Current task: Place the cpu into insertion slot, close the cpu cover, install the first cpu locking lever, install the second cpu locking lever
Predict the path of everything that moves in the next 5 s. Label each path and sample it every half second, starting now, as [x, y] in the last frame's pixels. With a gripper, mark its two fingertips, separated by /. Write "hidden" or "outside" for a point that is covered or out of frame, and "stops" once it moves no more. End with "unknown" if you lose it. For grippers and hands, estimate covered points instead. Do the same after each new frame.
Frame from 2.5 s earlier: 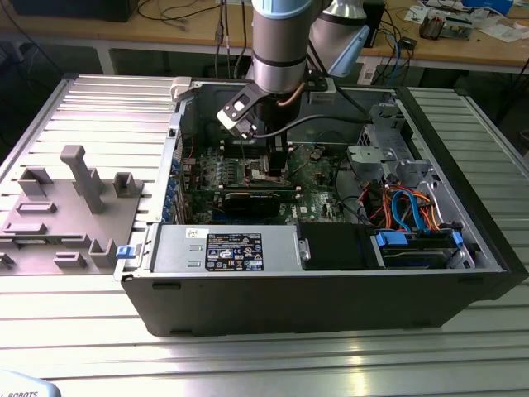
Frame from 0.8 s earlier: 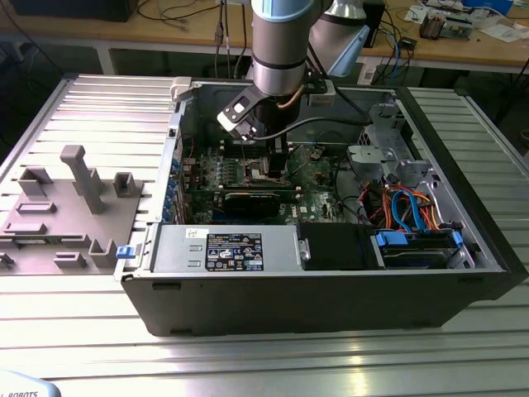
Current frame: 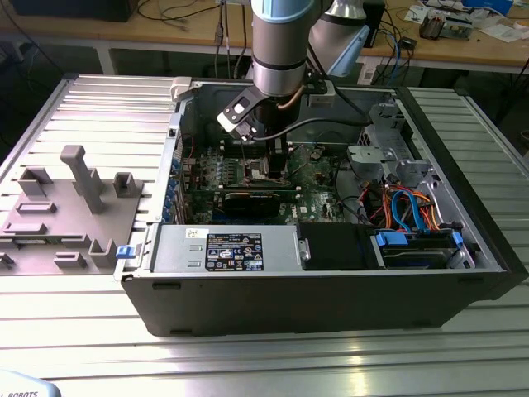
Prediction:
gripper: [274, 176]/[273, 160] [274, 177]/[273, 161] [274, 177]/[273, 161] [274, 177]/[272, 160] [272, 174]/[270, 158] [269, 174]/[267, 158] [267, 175]/[266, 160] [266, 178]/[264, 163] stops

